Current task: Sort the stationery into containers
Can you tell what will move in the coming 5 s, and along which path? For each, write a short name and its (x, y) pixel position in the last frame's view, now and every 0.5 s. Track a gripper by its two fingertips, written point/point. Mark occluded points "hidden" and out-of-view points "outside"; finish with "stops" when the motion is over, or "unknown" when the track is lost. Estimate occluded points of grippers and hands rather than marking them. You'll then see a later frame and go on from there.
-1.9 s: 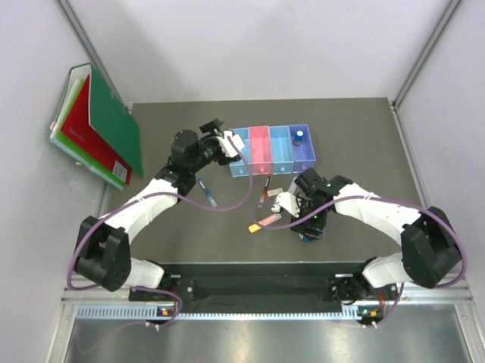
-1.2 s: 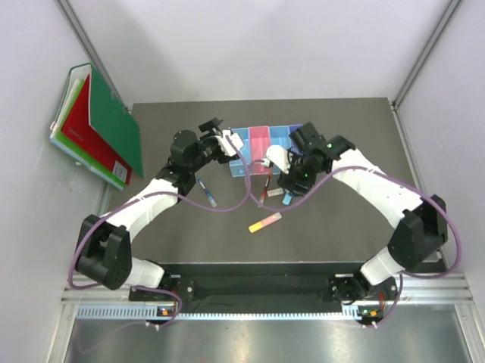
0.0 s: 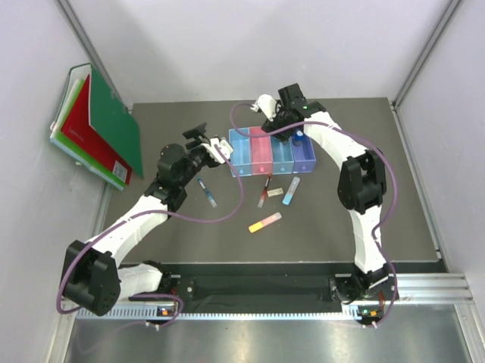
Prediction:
robot's left gripper: (207, 123)/(222, 142) (208, 126)/(223, 144) (208, 123)/(223, 142) (207, 123)/(222, 141) (207, 123)/(222, 141) (207, 123)/(222, 140) (207, 122)/(222, 140) (209, 120)/(224, 138) (209, 119)/(224, 137) (207, 116)/(222, 134) (189, 115)/(211, 134)
robot's right gripper: (279, 138)/(287, 125) (278, 137)/(286, 124) (277, 138)/(285, 125) (277, 138)/(285, 125) (277, 138)/(285, 125) (278, 143)/(286, 131) (277, 146)/(285, 133) (277, 146)/(287, 129) (279, 136)/(289, 118) (294, 173)/(296, 162) (282, 195)/(283, 185)

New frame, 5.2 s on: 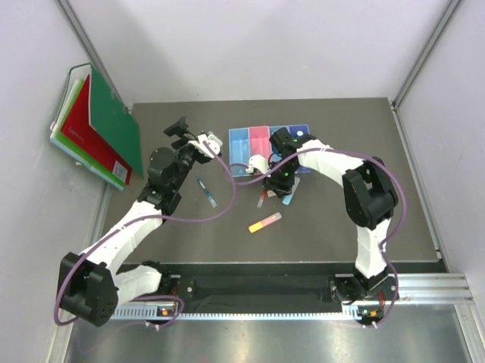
small white eraser: (275, 192) (275, 192) (275, 192) (275, 190) (272, 167) hidden (278, 150) hidden hidden hidden hidden
robot's left gripper: (186, 117)/(209, 136) (185, 118)/(207, 137) (185, 118)/(207, 137) (185, 118)/(207, 137) (186, 118)/(208, 137) (190, 118)/(211, 137) (192, 119)/(212, 138) (194, 120)/(214, 139) (197, 141)/(213, 160) (189, 161)/(210, 171) (188, 181)/(208, 188)
robot's right gripper: (279, 196)/(280, 186) (278, 195)/(278, 186) (278, 194)/(278, 189) (279, 194)/(279, 191) (276, 170)/(276, 167) (284, 153)/(284, 150) (283, 150)/(284, 147) (286, 151)/(291, 141) (295, 126)/(305, 114) (298, 121)/(309, 107) (297, 122)/(309, 109)

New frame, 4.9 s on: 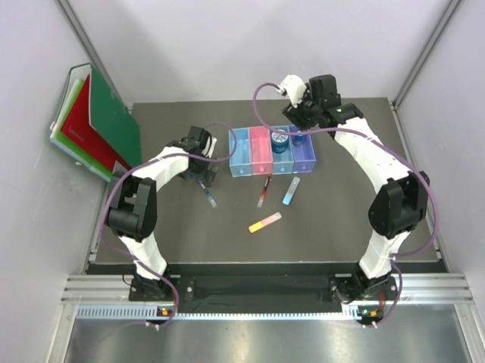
blue pen: (207, 192) (207, 193) (200, 193) (199, 188) (213, 168) (228, 148) (243, 129) (256, 136) (262, 146) (264, 149) (264, 149)
robot's left gripper: (187, 178)/(208, 185) (191, 187)/(211, 192) (202, 187)/(203, 187) (202, 182)/(202, 182) (209, 153)/(209, 153) (224, 132)/(224, 132) (243, 124)/(243, 124) (259, 127)/(259, 127) (256, 140)/(263, 139) (256, 136)/(265, 136) (261, 143)/(271, 149)
robot's right gripper: (297, 122)/(309, 108) (295, 124)/(307, 111) (294, 120)/(306, 107) (294, 120)/(306, 107) (302, 117)/(315, 104) (317, 113)/(332, 101) (326, 109)/(343, 98) (326, 109)/(343, 98) (326, 109)/(343, 98) (312, 123)/(328, 111) (317, 125)/(333, 113)

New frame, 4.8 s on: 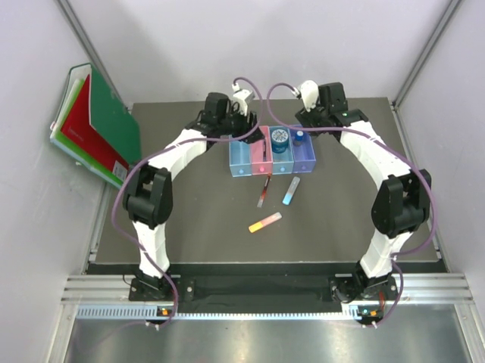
red pen: (264, 191) (264, 191) (264, 191) (264, 191) (262, 191) (260, 189) (263, 174) (264, 146) (264, 132) (260, 137) (258, 143)
robot's left gripper: (256, 133)/(265, 137) (255, 172)/(265, 178) (257, 187)/(267, 193) (259, 184)/(268, 189) (261, 184)/(267, 188) (264, 187)/(264, 187) (261, 183)/(261, 183) (268, 143)/(268, 143) (266, 126)/(266, 126) (258, 132)/(258, 132) (259, 143)/(259, 143)
robot's right gripper: (311, 129)/(327, 117) (335, 117)/(354, 108) (355, 103)/(377, 98) (355, 102)/(377, 97) (356, 101)/(378, 97) (357, 99)/(380, 95) (356, 99)/(379, 95) (356, 99)/(379, 95) (358, 95)/(381, 91) (357, 91)/(380, 87) (354, 92)/(377, 87)

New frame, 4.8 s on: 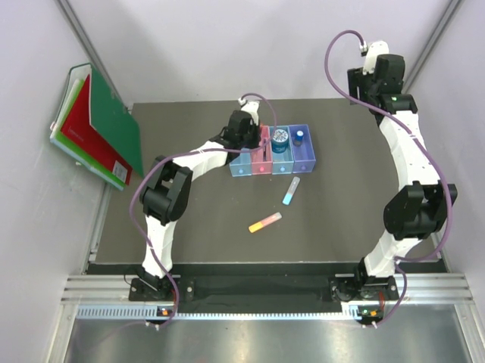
orange highlighter: (265, 222) (265, 222) (265, 222) (265, 222) (265, 222) (265, 222) (265, 222) (264, 220) (262, 212) (263, 191) (257, 153)
robot's left gripper: (259, 138)/(259, 138) (255, 142)/(263, 143) (261, 139)/(269, 142) (247, 168)/(257, 181) (251, 201)/(260, 218) (257, 214)/(266, 232) (261, 210)/(269, 224) (265, 216)/(268, 221) (265, 215)/(267, 219) (260, 183)/(263, 186) (263, 157)/(266, 159)
robot's right gripper: (355, 92)/(378, 87) (354, 92)/(377, 87) (351, 93)/(375, 87) (335, 115)/(362, 105) (330, 116)/(357, 105) (331, 116)/(357, 104) (331, 116)/(357, 104) (330, 116)/(357, 104) (331, 112)/(358, 100) (332, 108)/(359, 96) (335, 102)/(363, 90)

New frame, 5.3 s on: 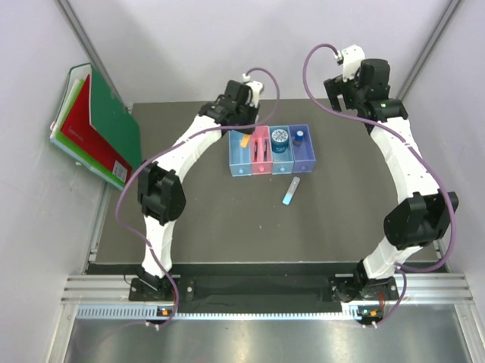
orange highlighter: (249, 129) (242, 134) (239, 141) (239, 147) (240, 151) stops
robot's left gripper: (249, 128)/(254, 130) (241, 134)/(246, 135) (237, 136)/(242, 137) (237, 147)/(241, 148) (235, 145)/(245, 148) (234, 129)/(245, 132) (223, 119)/(234, 125) (215, 112)/(227, 118) (211, 119)/(224, 127) (209, 116)/(222, 123) (205, 113)/(219, 121)
robot's right gripper: (335, 99)/(364, 87) (334, 101)/(362, 88) (335, 100)/(362, 88) (335, 100)/(362, 88) (330, 105)/(357, 92) (310, 138)/(330, 121) (297, 179)/(317, 173) (291, 196)/(312, 193) (284, 200)/(304, 196) (290, 196)/(295, 195) (291, 196)/(295, 195)

